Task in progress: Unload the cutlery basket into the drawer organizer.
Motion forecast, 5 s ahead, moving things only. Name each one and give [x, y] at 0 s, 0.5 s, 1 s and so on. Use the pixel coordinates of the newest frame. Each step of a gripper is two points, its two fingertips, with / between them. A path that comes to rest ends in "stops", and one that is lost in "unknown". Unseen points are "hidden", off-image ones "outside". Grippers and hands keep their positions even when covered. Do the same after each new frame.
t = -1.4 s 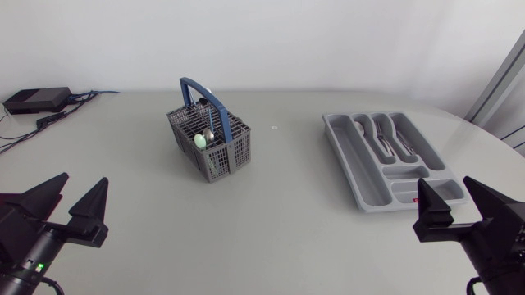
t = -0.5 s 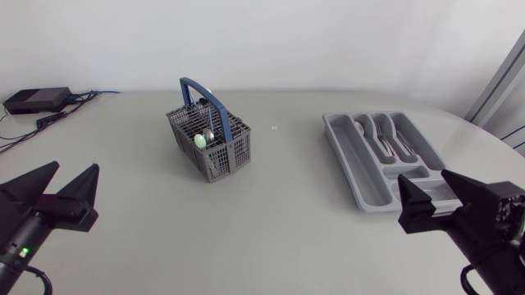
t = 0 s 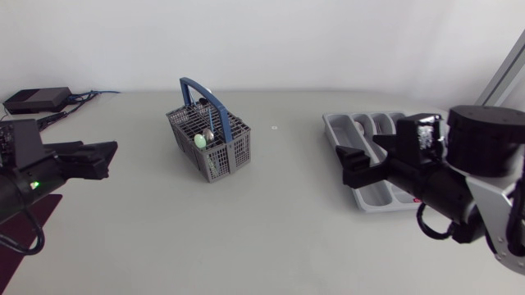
gray cutlery basket with blue handle: [208, 139] [208, 139] [208, 139] [209, 141] [209, 143] [217, 161] [247, 181] [247, 182] [250, 182] [245, 176] [231, 167]
light blue chopstick: [195, 113] [195, 113] [195, 113] [194, 114] [192, 117] [195, 131] [221, 150] [221, 150] [222, 151] [212, 153] [196, 152]
mint green spoon: [205, 152] [205, 152] [205, 152] [207, 154] [209, 158] [226, 177] [266, 206] [265, 206] [270, 206] [276, 194] [270, 179]
metal spoon: [212, 147] [212, 147] [212, 147] [213, 150] [215, 153] [231, 171] [269, 197] [269, 198] [273, 197] [276, 185] [267, 171]
robot's left gripper: [87, 150]/[125, 150] [107, 145]/[137, 153] [130, 155]/[150, 171] [131, 154]/[150, 170] [129, 149]/[148, 165] [126, 144]/[145, 162] [141, 151]/[158, 170] [167, 154]/[176, 165] [201, 163]/[204, 169] [199, 169]/[202, 175] [184, 170]/[188, 176]
robot's right gripper: [334, 149]/[373, 139] [277, 155]/[311, 139] [240, 155]/[266, 133] [221, 141]/[242, 126] [222, 133]/[230, 128] [243, 153]/[248, 149] [280, 184]/[294, 163] [309, 197]/[319, 183] [302, 197]/[303, 197] [296, 171]/[296, 171] [278, 158]/[278, 158]

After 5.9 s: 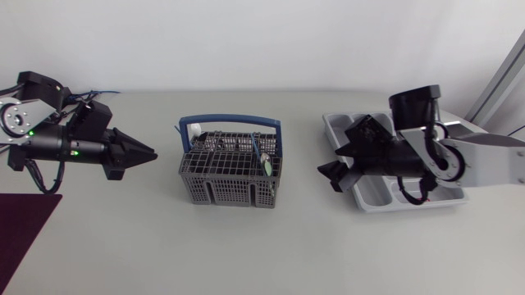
light blue chopstick: [196, 152] [196, 152] [196, 152] [196, 152] [196, 152] [196, 152] [196, 152] [196, 151] [194, 145] [189, 138] [164, 104]
robot's left gripper: [157, 157]/[161, 163] [181, 151]/[184, 162] [164, 127]/[175, 147] [165, 115]/[177, 133] [171, 125]/[180, 137] [177, 127]/[182, 135] [181, 129]/[183, 133] [182, 133]/[183, 134] [181, 131]/[181, 132] [169, 111]/[170, 112] [141, 78]/[142, 79]
robot's right gripper: [317, 172]/[337, 155] [330, 194]/[351, 170] [328, 200]/[348, 174] [328, 209]/[347, 181] [327, 211]/[346, 184] [326, 215]/[344, 188] [325, 215]/[344, 188] [326, 220]/[344, 192] [326, 220]/[344, 193] [327, 221]/[346, 193] [330, 220]/[349, 190]

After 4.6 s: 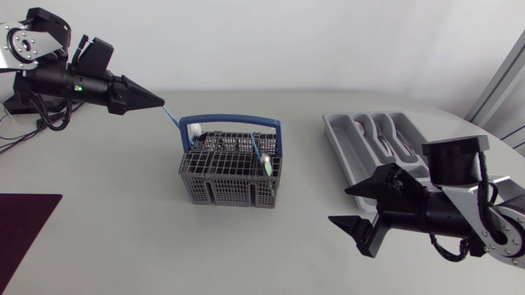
light blue chopstick: [186, 135] [158, 96] [148, 68] [231, 138] [273, 169] [281, 172] [282, 173] [281, 174] [299, 177] [356, 163] [373, 158]
robot's left gripper: [165, 107]/[166, 109] [127, 61]/[128, 62] [110, 28]/[111, 30] [211, 102]/[211, 104] [260, 130]/[259, 133] [265, 130]/[265, 132] [267, 129]/[267, 132] [266, 134]/[266, 137] [241, 75]/[248, 90] [222, 108]/[233, 131] [237, 140]/[253, 168]
robot's right gripper: [327, 221]/[346, 193] [332, 218]/[352, 187] [330, 200]/[352, 160] [314, 200]/[334, 160] [283, 206]/[300, 170] [277, 189]/[289, 167] [278, 186]/[281, 180] [279, 189]/[279, 188] [294, 203]/[295, 202] [357, 173]/[358, 173] [372, 169]/[373, 169]

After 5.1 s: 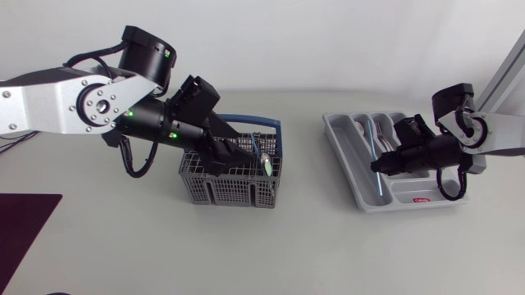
light blue chopstick: [375, 158] [363, 168] [360, 170] stops
mint green spoon: [270, 179] [270, 179] [270, 179] [270, 179] [270, 179] [270, 179] [270, 179] [270, 179] [270, 179] [270, 173] [267, 165]
robot's left gripper: [238, 141]/[255, 169] [241, 151]/[258, 180] [246, 162]/[270, 188] [245, 158]/[275, 172] [242, 168]/[276, 175] [257, 177]/[281, 178] [263, 173]/[276, 173] [266, 175]/[274, 175] [270, 175]/[272, 175] [271, 171]/[272, 171] [270, 160]/[272, 160]
robot's right gripper: [372, 170]/[372, 170] [362, 171]/[372, 169] [355, 173]/[378, 168] [356, 177]/[380, 172] [357, 179]/[381, 173] [357, 180]/[381, 174] [358, 182]/[381, 175] [358, 182]/[382, 175] [358, 184]/[382, 176] [359, 185]/[382, 178] [355, 181]/[378, 171]

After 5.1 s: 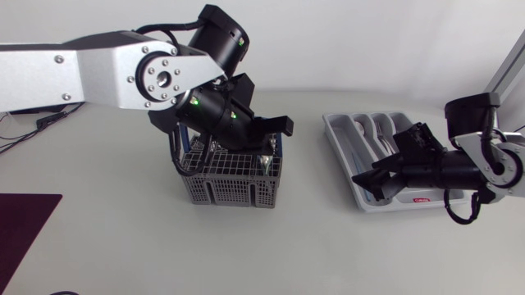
mint green spoon: [266, 163] [265, 161] [260, 155] [261, 164] [268, 183] [276, 202] [290, 218] [293, 220] [294, 223] [301, 220] [339, 193]
robot's left gripper: [271, 159]/[272, 159] [270, 155]/[271, 155] [260, 154]/[262, 154] [257, 145]/[258, 145] [259, 177]/[260, 178] [275, 207]/[276, 208] [287, 221]/[288, 222] [291, 224]/[292, 225] [291, 226]/[292, 227] [293, 190]/[305, 207] [255, 145]/[284, 165]
robot's right gripper: [351, 181]/[372, 168] [326, 223]/[341, 191] [321, 229]/[335, 190] [321, 230]/[335, 189] [318, 241]/[327, 193] [304, 248]/[306, 201] [297, 255]/[292, 213] [293, 249]/[286, 218] [290, 236]/[288, 228] [291, 236]/[291, 235] [332, 200]/[332, 200]

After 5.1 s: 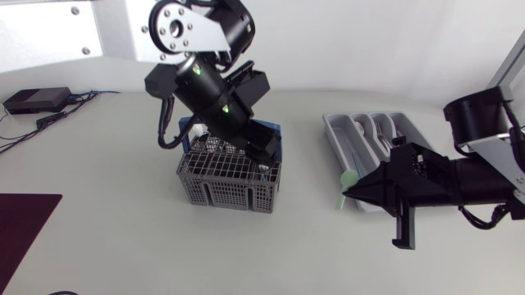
mint green spoon: [346, 188] [383, 183] [419, 178] [421, 188] [417, 197] [419, 197] [419, 197] hidden hidden hidden hidden
robot's left gripper: [246, 155]/[276, 174] [237, 169]/[272, 181] [236, 170]/[271, 179] [235, 169]/[270, 179] [235, 170]/[271, 178] [235, 169]/[270, 176] [250, 163]/[277, 170] [255, 171]/[272, 177] [262, 174]/[270, 176] [269, 174]/[271, 175] [268, 175]/[269, 176]
robot's right gripper: [342, 195]/[342, 195] [391, 187]/[391, 187] [425, 181]/[425, 181] [429, 187]/[429, 187] [422, 200]/[433, 180] [421, 195]/[443, 167] [398, 199]/[424, 170] [384, 205]/[409, 175] [381, 205]/[405, 175] [378, 212]/[400, 182] [374, 212]/[397, 181]

